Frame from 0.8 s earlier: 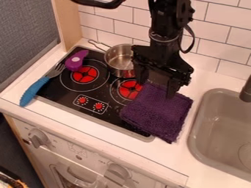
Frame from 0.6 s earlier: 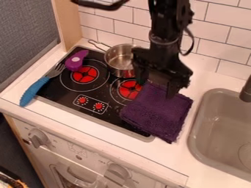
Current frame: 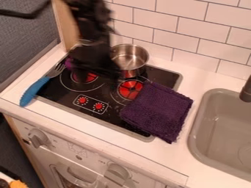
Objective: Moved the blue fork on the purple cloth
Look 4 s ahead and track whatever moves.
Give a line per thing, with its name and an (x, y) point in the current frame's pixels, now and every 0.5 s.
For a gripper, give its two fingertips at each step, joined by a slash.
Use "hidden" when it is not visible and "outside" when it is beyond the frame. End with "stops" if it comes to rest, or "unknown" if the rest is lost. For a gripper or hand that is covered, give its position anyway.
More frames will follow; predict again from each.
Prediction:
blue-handled fork: (40, 84) (40, 84) (40, 84) (40, 84) (42, 84) (51, 79) (102, 71) (144, 88) (169, 98)
purple toy bottle: (76, 60) (76, 60) (76, 60) (76, 60) (77, 60) (82, 61) (84, 62) stops
black robot gripper: (78, 80)/(109, 91) (44, 75)/(65, 84) (31, 83)/(50, 90) (28, 87)/(48, 95) (33, 86)/(47, 92) (44, 80)/(55, 85) (95, 71)/(109, 75) (136, 88)/(151, 92) (161, 99)/(177, 102)

